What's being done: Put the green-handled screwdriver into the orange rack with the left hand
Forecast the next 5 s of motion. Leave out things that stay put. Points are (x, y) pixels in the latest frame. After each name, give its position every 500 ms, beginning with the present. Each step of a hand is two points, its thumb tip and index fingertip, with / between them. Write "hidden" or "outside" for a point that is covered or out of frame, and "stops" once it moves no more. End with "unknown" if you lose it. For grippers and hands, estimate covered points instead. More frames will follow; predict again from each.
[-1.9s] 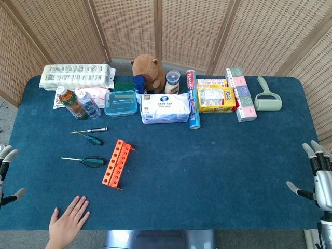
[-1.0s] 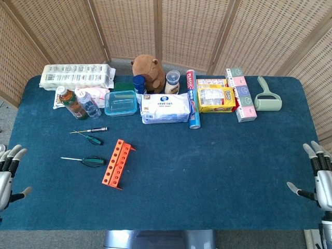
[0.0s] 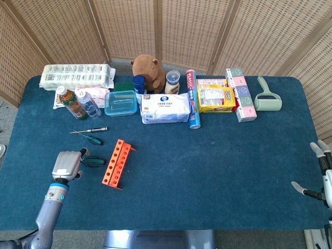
large green-handled screwdriver: (87, 161) (87, 161) (87, 161) (87, 161) (87, 159) (84, 157) (80, 155) (80, 158) (85, 170) (87, 180) (85, 180)
left robot hand: (82, 172)/(88, 153) (89, 171)/(96, 153) (93, 170)/(100, 153) (95, 168)/(102, 155) (96, 166)/(101, 155) (90, 163)/(96, 153) (80, 159)/(87, 148) (75, 162)/(83, 150) (76, 173)/(85, 163) (77, 183)/(87, 173) (75, 183)/(86, 173)

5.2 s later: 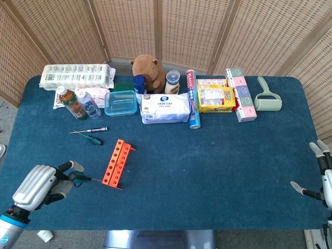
large green-handled screwdriver: (83, 178) (84, 176) (87, 176) (89, 176) (99, 180) (105, 183) (105, 186) (105, 186) (105, 186) hidden (97, 184)
white paper cup: (45, 235) (74, 228) (92, 238) hidden hidden hidden (95, 240) (93, 237) (89, 233) (85, 230) (81, 228)
left robot hand: (73, 181)/(84, 170) (75, 179)/(85, 169) (78, 180)/(88, 169) (80, 179)/(90, 169) (84, 180)/(92, 156) (79, 178)/(85, 147) (66, 174)/(70, 147) (80, 190)/(87, 156) (106, 196)/(120, 166) (116, 192)/(130, 162) (108, 184)/(120, 153)

